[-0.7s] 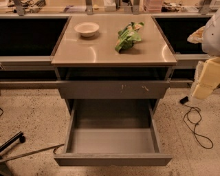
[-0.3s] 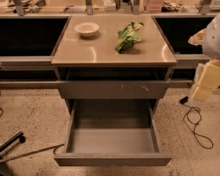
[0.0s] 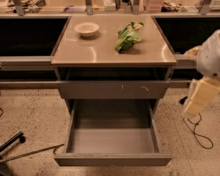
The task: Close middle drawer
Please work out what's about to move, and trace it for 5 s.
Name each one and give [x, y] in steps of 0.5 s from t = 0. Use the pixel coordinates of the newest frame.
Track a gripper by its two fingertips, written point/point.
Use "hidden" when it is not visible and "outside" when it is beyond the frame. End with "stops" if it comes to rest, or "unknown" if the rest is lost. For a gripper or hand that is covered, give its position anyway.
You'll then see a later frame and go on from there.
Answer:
robot gripper: [185, 54]/[185, 117] [165, 87]/[163, 145] [143, 118]/[143, 173] [144, 122]/[144, 175] [141, 130]/[142, 175] [137, 139]/[139, 175] [133, 149]/[135, 175] [130, 156]/[133, 175] [130, 158]/[133, 175] [129, 162]/[133, 175] [124, 163]/[127, 175]

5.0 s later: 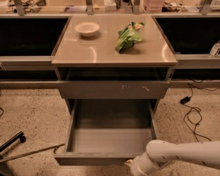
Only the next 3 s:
gray drawer: [113, 132] [112, 122] [112, 119] [112, 116] [112, 111] [112, 107] [112, 107]
robot gripper: [124, 163]/[127, 175] [122, 148]/[124, 175] [122, 143]/[123, 175] [120, 138]/[121, 171] [116, 131]/[118, 163] [113, 124]/[115, 156] [113, 121]/[115, 150]

